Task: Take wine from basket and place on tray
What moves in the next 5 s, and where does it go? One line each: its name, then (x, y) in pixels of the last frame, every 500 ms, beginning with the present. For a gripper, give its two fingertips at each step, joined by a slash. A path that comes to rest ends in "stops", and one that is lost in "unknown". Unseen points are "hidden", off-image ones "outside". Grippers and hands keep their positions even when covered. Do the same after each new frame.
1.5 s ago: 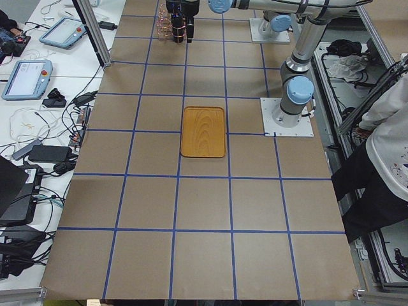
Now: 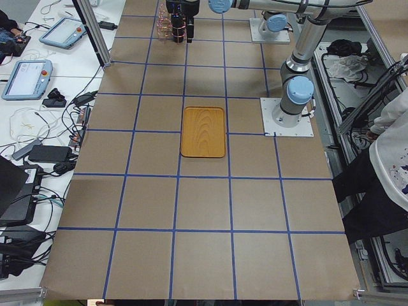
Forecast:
dark wine bottle: (177, 19) (177, 19) (177, 19) (177, 19) (177, 19) (177, 18) (177, 18) hidden hidden (198, 34) (199, 44)
right gripper: outside outside outside outside outside outside outside outside outside (198, 15)/(201, 14) (199, 25)/(202, 24)

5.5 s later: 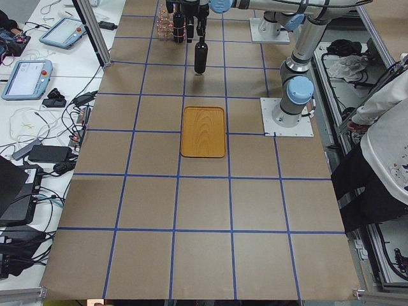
dark wine bottle: (201, 55) (203, 57) (203, 57) (203, 57) (203, 57) (203, 58) (202, 59) (202, 61) (202, 70) (203, 88) (203, 103)
left gripper: (189, 43)/(190, 40) (189, 43)/(190, 40) (189, 42)/(190, 39) (189, 41)/(190, 38) (193, 40)/(194, 37) (200, 40)/(201, 37) (201, 42)/(201, 39) (201, 43)/(201, 40) (202, 51)/(202, 48) (203, 70)/(203, 67) (203, 86)/(203, 83)

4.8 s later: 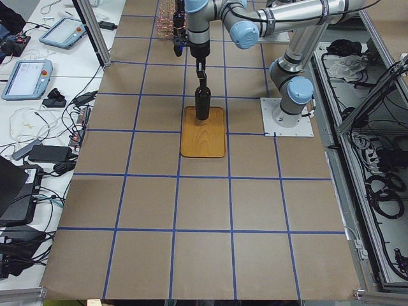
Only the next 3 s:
dark wine bottle: (203, 100) (204, 107) (205, 113) (206, 119) stops
left gripper: (203, 82)/(203, 80) (204, 90)/(204, 87) (205, 97)/(205, 94) (205, 100)/(205, 97) (199, 85)/(200, 80) (200, 64)/(200, 60) (204, 43)/(205, 40)

